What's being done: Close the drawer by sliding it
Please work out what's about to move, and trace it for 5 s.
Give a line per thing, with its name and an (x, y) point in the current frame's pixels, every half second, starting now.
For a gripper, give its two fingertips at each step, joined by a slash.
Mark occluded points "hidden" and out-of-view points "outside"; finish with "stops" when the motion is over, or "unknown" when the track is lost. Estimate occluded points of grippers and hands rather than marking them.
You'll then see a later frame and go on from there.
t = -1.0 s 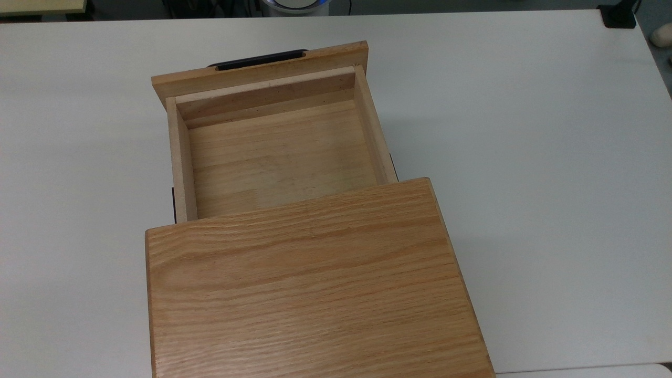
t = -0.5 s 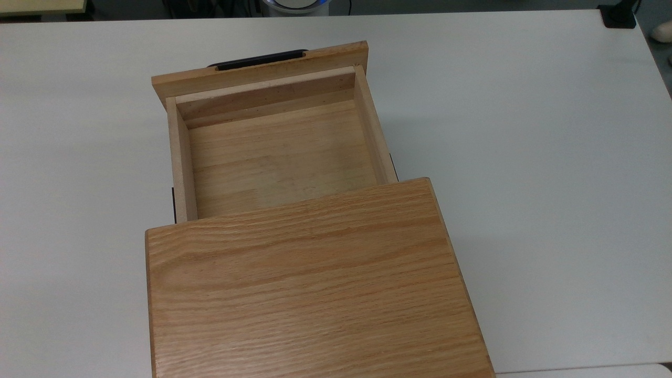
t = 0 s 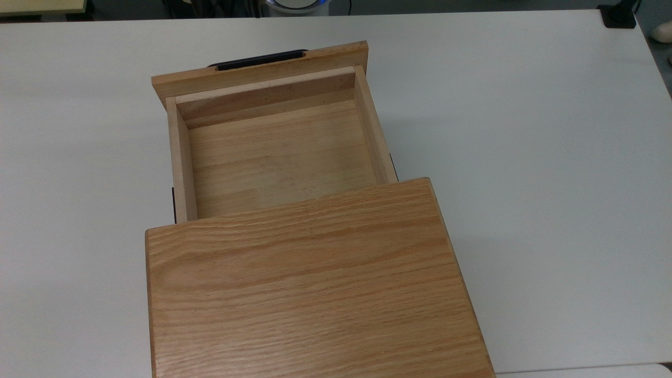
wooden drawer with black handle: (281, 150) (281, 150) (281, 150) (282, 156) (289, 194) (300, 250) (309, 294) (311, 305) stops
black robot gripper: (211, 16)/(229, 17) (227, 23)/(232, 23) (235, 30)/(240, 29) (256, 70)/(261, 69) (275, 108)/(280, 107) (276, 162)/(281, 161) (275, 206)/(280, 205) (274, 207)/(279, 206) (248, 136)/(253, 137) (222, 66)/(248, 70) (196, 27)/(259, 35)

